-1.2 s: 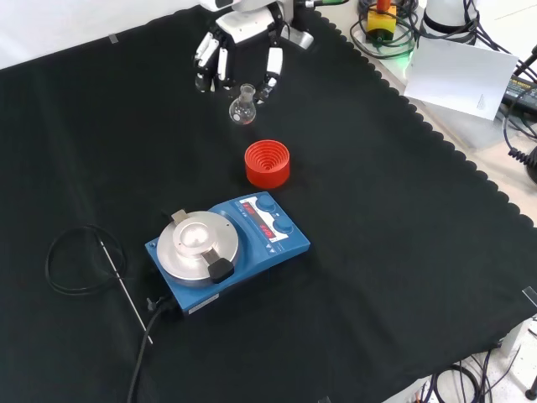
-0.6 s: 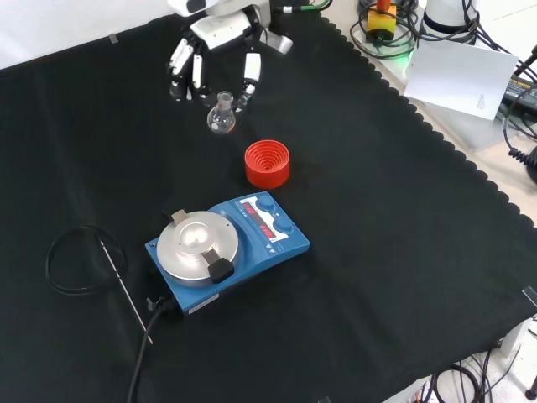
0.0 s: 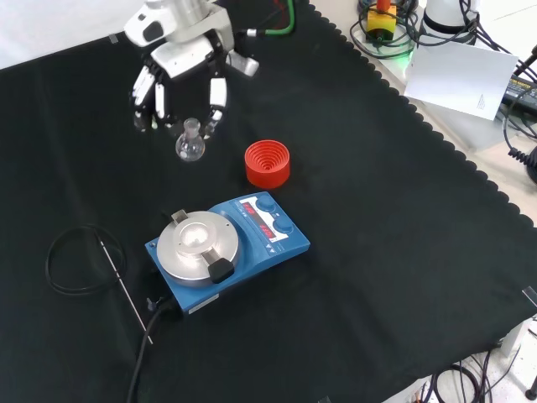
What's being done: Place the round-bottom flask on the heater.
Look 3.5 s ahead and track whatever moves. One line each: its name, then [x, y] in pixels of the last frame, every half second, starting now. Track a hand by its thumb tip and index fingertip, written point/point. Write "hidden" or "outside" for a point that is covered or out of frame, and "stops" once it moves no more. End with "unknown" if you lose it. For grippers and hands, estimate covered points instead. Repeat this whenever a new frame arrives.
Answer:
round-bottom glass flask: [190, 144] [180, 179] [185, 203] [190, 220] [191, 227] stops
five-fingered robot hand: [204, 135]/[180, 130] [193, 170]/[167, 168] [199, 194]/[172, 195] [204, 211]/[177, 213] [205, 217]/[178, 220] [205, 219]/[177, 222] [205, 214]/[172, 215] [214, 198]/[175, 209]

